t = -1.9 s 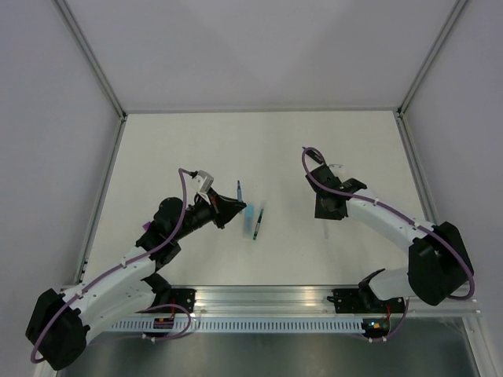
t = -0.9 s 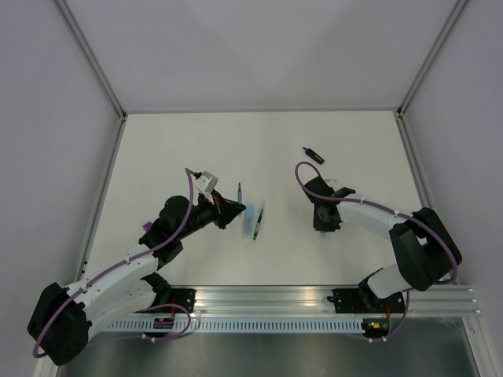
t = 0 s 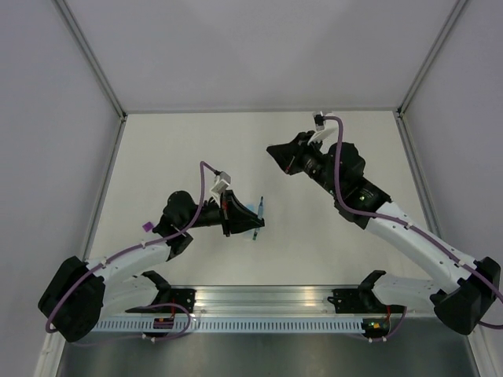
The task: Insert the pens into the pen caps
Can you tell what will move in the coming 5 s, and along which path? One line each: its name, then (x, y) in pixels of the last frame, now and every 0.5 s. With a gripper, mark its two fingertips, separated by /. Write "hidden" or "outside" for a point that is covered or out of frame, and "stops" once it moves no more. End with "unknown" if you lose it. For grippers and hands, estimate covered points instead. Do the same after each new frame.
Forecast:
clear pen cap: (269, 152) (255, 174) (259, 185) (256, 193) (259, 189) (258, 193) (258, 202) (260, 209) (261, 198) (263, 191) (263, 192)
robot's right gripper: (270, 147)/(271, 147) (255, 169)/(256, 169) (259, 181)/(260, 181) (256, 189)/(257, 189) (259, 185)/(260, 184) (258, 189)/(258, 188) (256, 199)/(256, 198) (259, 206)/(260, 205) (261, 217)/(262, 216) (274, 224)/(277, 220) (264, 187)/(276, 177)

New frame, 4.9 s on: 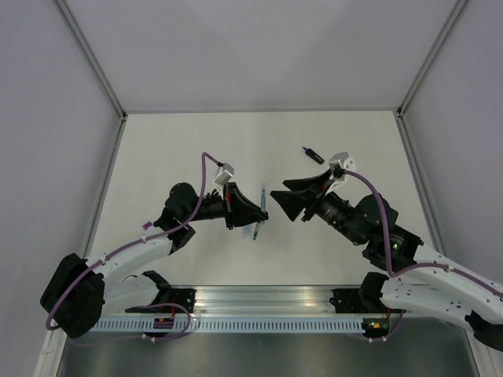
blue pen: (263, 207) (263, 209) (263, 212) (262, 213) (260, 213) (261, 217) (270, 207) (277, 218) (269, 228) (264, 232) (264, 232)
clear pen cap: (263, 192) (263, 195) (264, 198) (264, 199) (265, 200) (265, 204) (273, 194) (279, 206) (270, 216) (264, 219) (264, 219)
robot's left gripper: (268, 214)/(268, 214) (267, 216)/(267, 216) (267, 219)/(267, 219) (269, 218)/(269, 218) (266, 218)/(266, 218) (258, 210)/(258, 210) (254, 191)/(254, 191) (232, 189)/(234, 189) (218, 191)/(227, 191) (181, 176)/(200, 166) (139, 217)/(149, 196)
robot's right gripper: (271, 191)/(282, 182) (252, 186)/(263, 178) (258, 189)/(258, 189) (259, 190)/(260, 189) (261, 191)/(261, 191) (261, 195)/(261, 195) (269, 161)/(270, 161) (281, 203)/(281, 203) (267, 212)/(274, 213) (268, 191)/(279, 193) (267, 198)/(278, 199)

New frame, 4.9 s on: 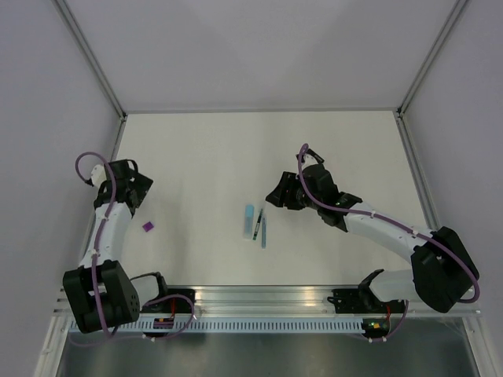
purple highlighter cap: (148, 226) (148, 226) (148, 226) (158, 222) (167, 218) (167, 218) (167, 218) (175, 215) (178, 217) stops
robot's left gripper: (134, 207)/(147, 185) (139, 219)/(154, 200) (143, 228)/(154, 213) (150, 217)/(156, 210) (177, 209)/(185, 201) (170, 204)/(176, 198) (158, 218)/(158, 218) (169, 214)/(169, 214) (190, 202)/(190, 202) (180, 199)/(185, 188) (182, 216)/(184, 202)

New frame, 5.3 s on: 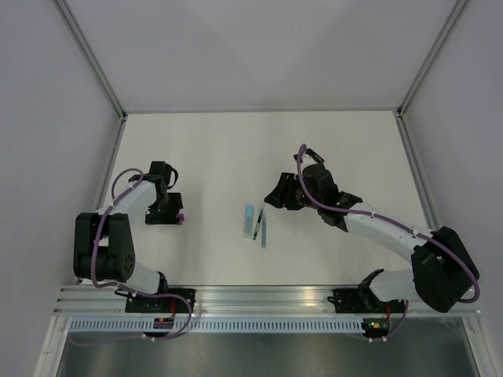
purple highlighter cap: (179, 218) (179, 218) (181, 217) (183, 209) (233, 192) (246, 197) (244, 197) (243, 196) (241, 196) (242, 195) (243, 188)
black highlighter with purple tip: (314, 156) (314, 156) (314, 156) (314, 156) hidden (314, 156) (314, 156) (314, 156) (312, 155) (294, 175) (285, 193)
robot's left gripper: (180, 224)/(180, 210) (178, 226)/(179, 213) (181, 219)/(181, 217) (183, 209)/(184, 207) (236, 195)/(238, 194) (248, 199)/(249, 199) (247, 199)/(248, 200) (246, 199)/(246, 199) (244, 198)/(245, 198) (241, 199)/(242, 199) (245, 190)/(246, 190)
robot's right gripper: (266, 199)/(276, 199) (266, 200)/(276, 200) (266, 200)/(276, 200) (266, 200)/(278, 200) (285, 137)/(304, 133) (306, 150)/(322, 143) (315, 160)/(330, 154) (314, 162)/(324, 156) (313, 160)/(318, 158) (291, 188)/(296, 187) (283, 196)/(287, 196)

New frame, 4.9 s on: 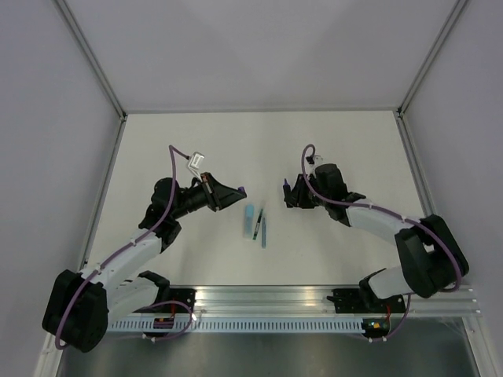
purple highlighter cap: (242, 191) (248, 168) (251, 169) (254, 172) (256, 173) (252, 173) (250, 177) (252, 182) stops
black highlighter with purple tip: (288, 193) (265, 194) (259, 200) (257, 203) (257, 203) (257, 202) (258, 203) (257, 206) stops
robot's left gripper: (244, 192)/(245, 193) (251, 168)/(252, 168) (254, 169)/(253, 170) (258, 174)/(258, 174) (260, 174)/(259, 174) (254, 175)/(253, 175) (252, 176)/(251, 177) (255, 183)/(254, 185) stops
robot's right gripper: (286, 199)/(291, 199) (264, 200)/(266, 197) (258, 211)/(259, 207) (258, 211)/(259, 207) (258, 211)/(259, 207) (258, 211)/(259, 207) (259, 211)/(259, 207) (258, 214)/(258, 210) stops

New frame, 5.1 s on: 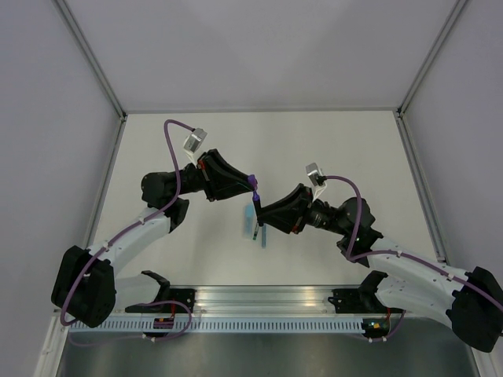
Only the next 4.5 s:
purple highlighter cap: (252, 182) (256, 191) (255, 192) (258, 187) (259, 181) (259, 177) (258, 175) (257, 180) (255, 186) (255, 193)
black highlighter with purple tip: (257, 207) (258, 208) (258, 209) (259, 203) (261, 196) (261, 192) (260, 190) (259, 195) (258, 201) (257, 208)
robot's left gripper: (256, 182)/(255, 184) (259, 191)/(259, 194) (262, 196)/(259, 204) (263, 200)/(260, 209) (260, 192)/(262, 199) (260, 186)/(264, 190) (261, 183)/(266, 186) (264, 183)/(264, 183) (265, 192)/(265, 192) (260, 204)/(260, 204)
robot's right gripper: (258, 216)/(259, 211) (257, 216)/(258, 211) (258, 216)/(259, 212) (259, 210)/(261, 206) (261, 203)/(263, 199) (261, 198)/(264, 195) (260, 198)/(263, 194) (261, 196)/(265, 193) (261, 203)/(269, 193) (253, 219)/(255, 211)

